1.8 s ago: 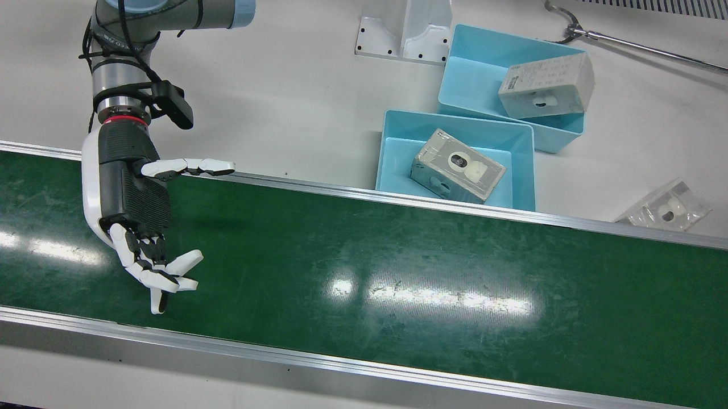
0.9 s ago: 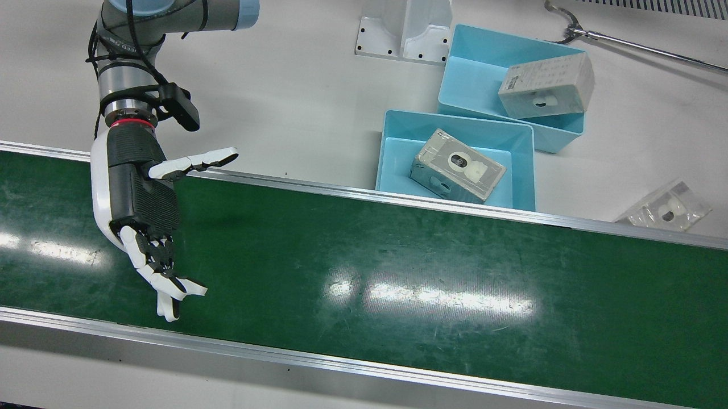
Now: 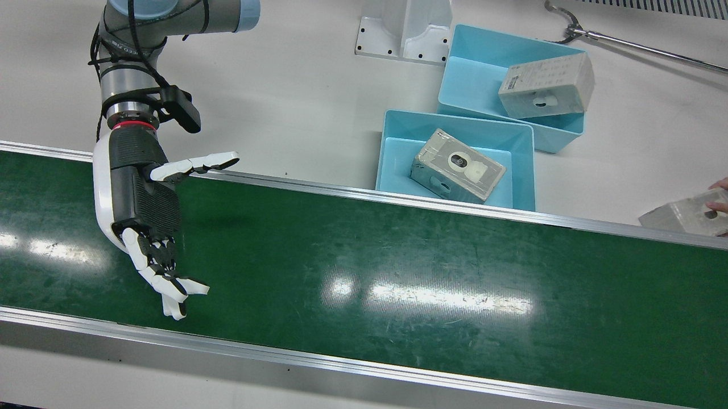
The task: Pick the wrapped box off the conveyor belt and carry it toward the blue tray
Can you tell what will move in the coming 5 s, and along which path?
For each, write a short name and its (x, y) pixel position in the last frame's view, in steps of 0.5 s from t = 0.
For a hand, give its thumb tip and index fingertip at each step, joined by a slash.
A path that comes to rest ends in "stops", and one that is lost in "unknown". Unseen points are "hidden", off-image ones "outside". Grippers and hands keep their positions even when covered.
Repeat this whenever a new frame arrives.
plastic-wrapped white box: (692, 219) hidden hidden hidden (723, 318) (719, 315) (710, 309) (698, 303) (681, 298) (664, 293) (644, 288)
white and black robot hand: (239, 157)/(208, 291) (249, 171)/(212, 276) (254, 176)/(215, 269) (251, 166)/(218, 274) (249, 156)/(221, 280) (249, 156)/(223, 278) (250, 162)/(224, 271) (252, 171)/(224, 275) (255, 185)/(221, 295) (270, 184)/(239, 308) (284, 183)/(256, 318)

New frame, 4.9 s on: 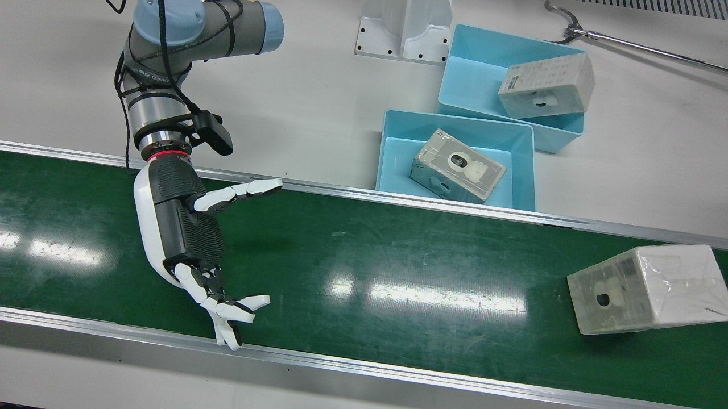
plastic-wrapped white box: (650, 289) (622, 285) (595, 281) (565, 277) (535, 273) (506, 269) (478, 265) (449, 261) (422, 256) (394, 251) (379, 237)
white and black robot hand: (282, 183)/(254, 318) (290, 184)/(263, 318) (298, 185)/(273, 318) (303, 184)/(280, 317) (306, 183)/(287, 316) (317, 181)/(301, 315) (329, 180)/(316, 314) (340, 178)/(331, 314) (360, 180)/(354, 310) (380, 181)/(377, 306) (377, 185)/(386, 285)

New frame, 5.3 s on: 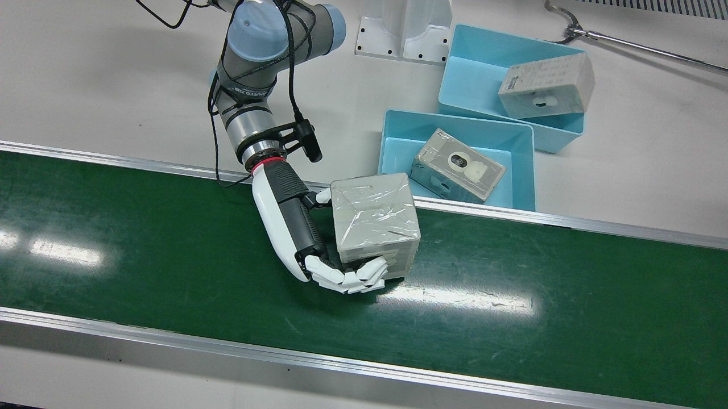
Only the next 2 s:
plastic-wrapped white box: (375, 226) (424, 163) (474, 99) (469, 105) (452, 127)
white and black robot hand: (366, 187)/(386, 265) (417, 125)/(430, 205) (469, 64)/(474, 146) (467, 63)/(470, 158) (452, 79)/(454, 187)

